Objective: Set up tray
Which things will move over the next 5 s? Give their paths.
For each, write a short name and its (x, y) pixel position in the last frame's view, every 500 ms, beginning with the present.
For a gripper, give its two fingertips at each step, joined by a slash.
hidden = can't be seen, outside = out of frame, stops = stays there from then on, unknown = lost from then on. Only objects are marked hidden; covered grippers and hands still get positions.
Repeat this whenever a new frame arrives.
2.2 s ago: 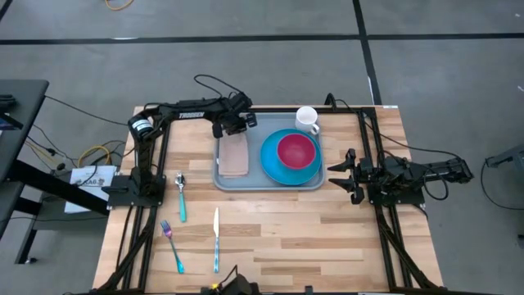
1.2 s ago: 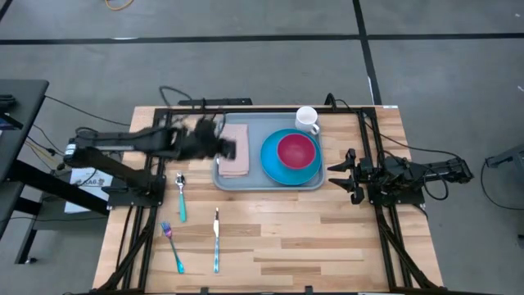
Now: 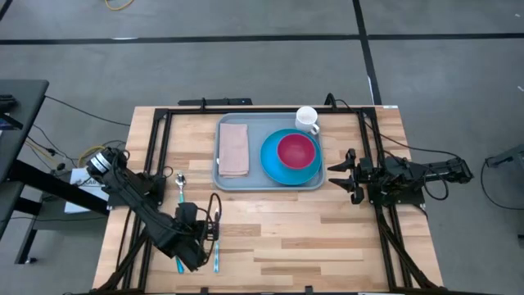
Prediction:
robot's left gripper: (197, 227)/(203, 228) (179, 237)/(186, 237) (195, 245)/(202, 245) (217, 218)/(223, 219) (220, 200)/(226, 200) (220, 186)/(227, 185) (220, 189)/(226, 190) (215, 188)/(222, 186) (205, 202)/(212, 201) (179, 227)/(186, 225) (198, 226)/(205, 226)

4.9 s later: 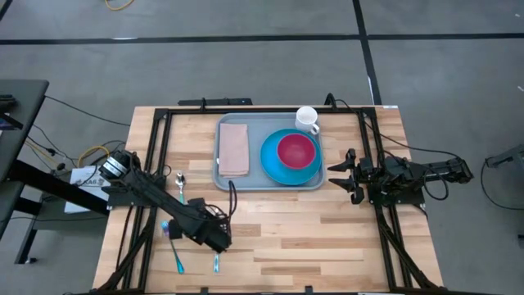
robot's left gripper: (198, 227)/(205, 227) (199, 226)/(206, 225) (215, 229)/(222, 227) (226, 227)/(232, 228) (220, 228)/(226, 227) (185, 240)/(192, 239) (171, 246)/(177, 245) (170, 242)/(175, 246) (158, 246)/(154, 251) (167, 251)/(161, 256) (175, 250)/(170, 254)

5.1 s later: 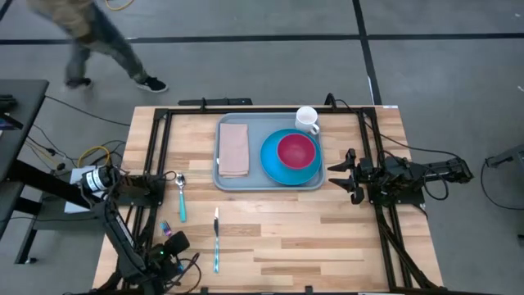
iridescent fork: (173, 247) (172, 247) (172, 247) (179, 235) (197, 206) (209, 178) (218, 150) (221, 146) (222, 147) stops
robot's left gripper: (175, 247)/(170, 251) (176, 246)/(171, 249) (173, 249)/(173, 249) (172, 242)/(171, 242) (196, 201)/(196, 201) (215, 173)/(215, 173) (222, 145)/(222, 145) (218, 145)/(218, 145) (223, 147)/(223, 147) (226, 146)/(225, 146) (235, 142)/(232, 143)

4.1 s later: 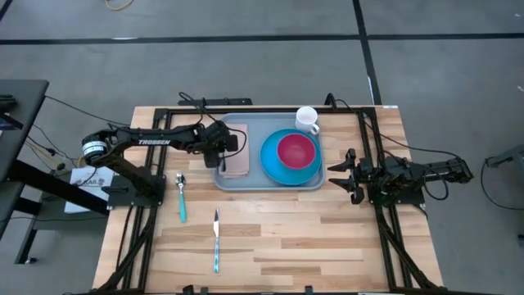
spoon with teal handle: (182, 197) (182, 197) (182, 197) (182, 197) (182, 197) (182, 197) (182, 197) (182, 197) (182, 196) (183, 195) (202, 170)
robot's left gripper: (225, 146)/(225, 146) (227, 146)/(225, 147) (239, 136)/(237, 137) (230, 122)/(233, 124) (189, 164)/(193, 165) (181, 190)/(186, 190) (181, 195)/(185, 195) (176, 194)/(183, 193) (179, 201)/(186, 200) (182, 198)/(184, 198) (205, 173)/(206, 173)

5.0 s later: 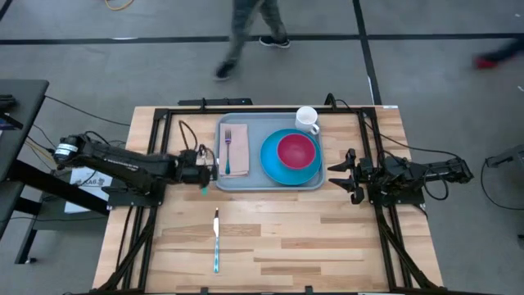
spoon with teal handle: (202, 170) (213, 161) (224, 153) (233, 147) stops
robot's left gripper: (205, 173)/(206, 173) (228, 150)/(230, 149) (237, 149)/(238, 149) (233, 148)/(234, 148) (231, 149)/(235, 148) (237, 144)/(241, 144) (236, 204)/(240, 204) (226, 243)/(231, 242) (220, 245)/(226, 244) (212, 246)/(223, 245) (213, 248)/(223, 247)

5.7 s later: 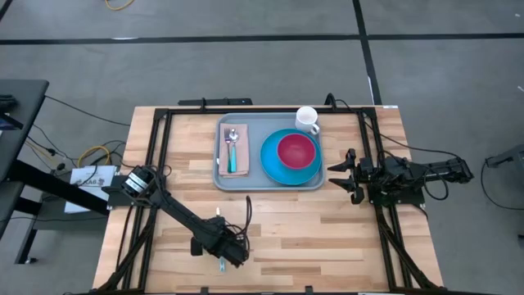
knife with blue handle: (220, 239) (230, 221) (236, 189) (241, 157) (243, 143) (241, 147) stops
robot's left gripper: (221, 248)/(221, 248) (233, 227)/(234, 227) (240, 185)/(241, 185) (244, 145)/(245, 145) (245, 149)/(245, 149) (243, 151)/(243, 151) (241, 154)/(241, 154) (240, 152)/(244, 152) (256, 138)/(262, 140) (257, 152)/(261, 159) (208, 165)/(206, 174)

